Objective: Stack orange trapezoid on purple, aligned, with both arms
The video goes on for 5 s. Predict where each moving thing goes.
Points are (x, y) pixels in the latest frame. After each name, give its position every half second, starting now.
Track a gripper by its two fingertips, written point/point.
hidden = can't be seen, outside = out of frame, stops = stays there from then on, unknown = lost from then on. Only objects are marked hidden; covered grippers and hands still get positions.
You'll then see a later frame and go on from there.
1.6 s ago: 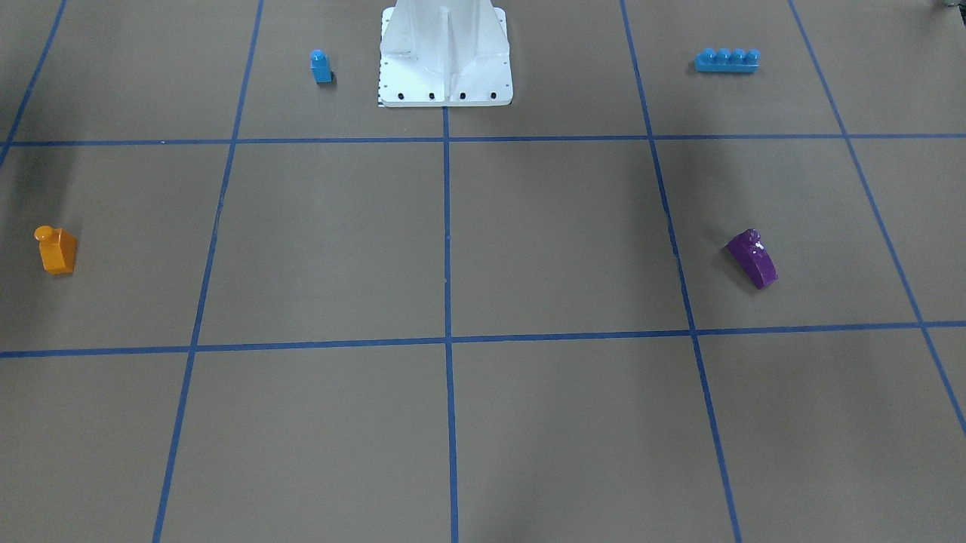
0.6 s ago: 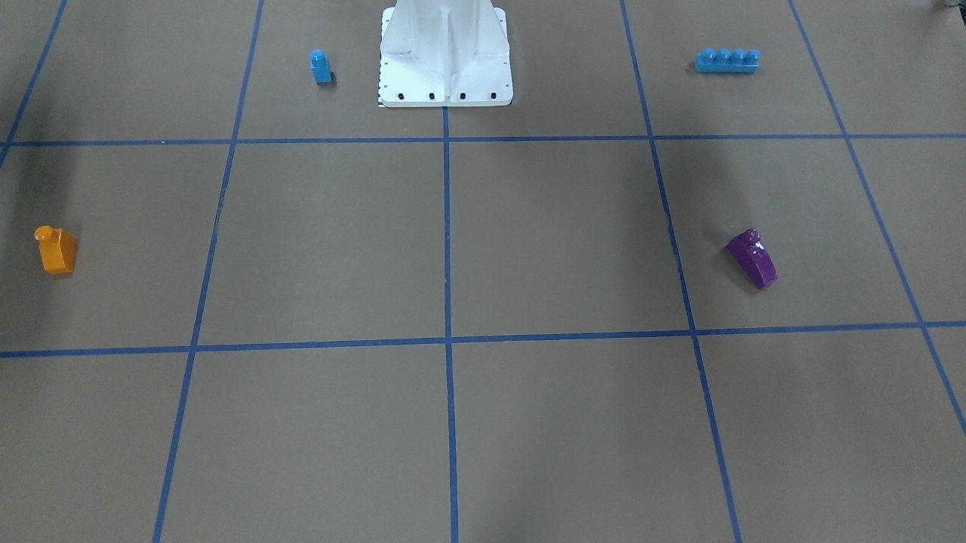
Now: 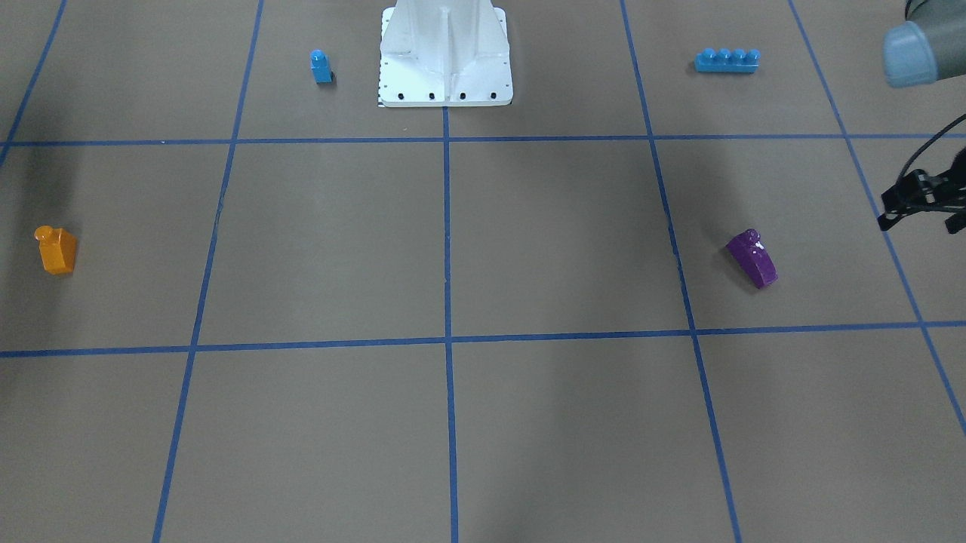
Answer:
purple trapezoid block: (752, 258) (752, 258) (752, 258) (752, 258) (752, 258) (752, 258) (752, 258) (673, 266) (589, 276) (485, 296) (461, 294)
robot's left gripper: (947, 230)/(884, 226) (836, 235)/(786, 245) (791, 242)/(744, 257) (785, 256)/(740, 270) (775, 255)/(731, 267) (771, 256)/(735, 267) (756, 256)/(739, 261) (723, 249)/(704, 253) (624, 264)/(602, 262) (496, 296)/(476, 289) (466, 307)/(450, 297)

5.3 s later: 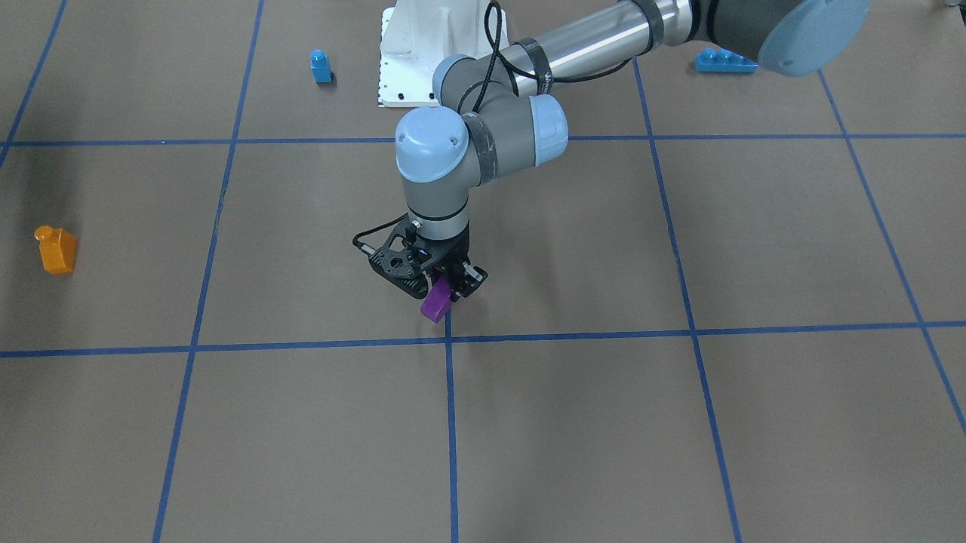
robot's left gripper: (454, 298)/(438, 287) (452, 291)/(437, 280) (455, 295)/(435, 282) (462, 305)/(418, 279) (500, 336)/(443, 310) (560, 339)/(494, 315) (614, 336)/(548, 311) (622, 335)/(555, 311) stops
robot's right gripper: outside outside outside outside outside outside (58, 224)/(1, 228) (72, 234)/(17, 239) (85, 244)/(32, 249) (86, 243)/(35, 249) (82, 243)/(45, 247)

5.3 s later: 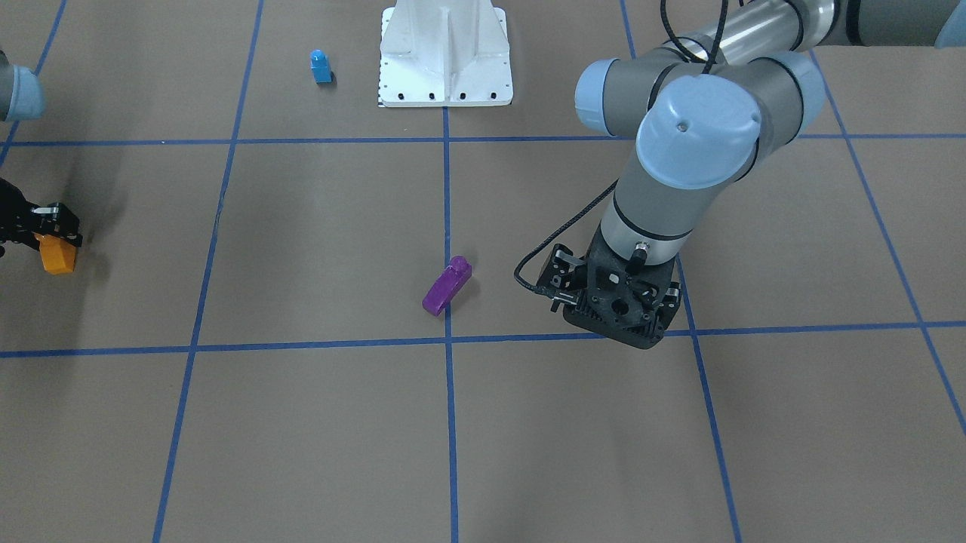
orange trapezoid block: (56, 250) (57, 250) (132, 265) (220, 282) (309, 299) (414, 295) (442, 283) (448, 273) (447, 267) stops
robot's left gripper: (624, 331)/(557, 307) (623, 329)/(557, 304) (651, 326)/(582, 303) (742, 343)/(670, 319) (846, 350)/(772, 325) (885, 340)/(812, 319) stops
robot's right gripper: (82, 242)/(47, 246) (77, 243)/(57, 246) (73, 250)/(52, 252) (151, 278)/(127, 277) (326, 293)/(303, 286) (445, 299)/(427, 288) (465, 283)/(448, 272) (468, 276)/(453, 264) (468, 272)/(453, 259) stops

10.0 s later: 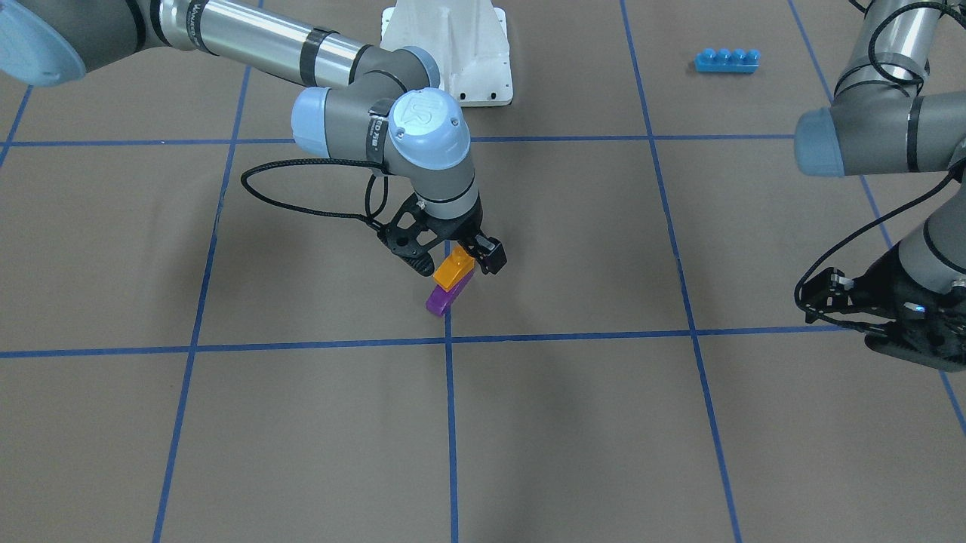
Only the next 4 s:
robot's left gripper: (880, 338)/(809, 318) (886, 338)/(814, 318) outside/(897, 310) outside outside outside outside stops
robot's right gripper: (489, 272)/(449, 240) (422, 252)/(374, 223) (167, 275)/(97, 262) outside outside outside outside stops

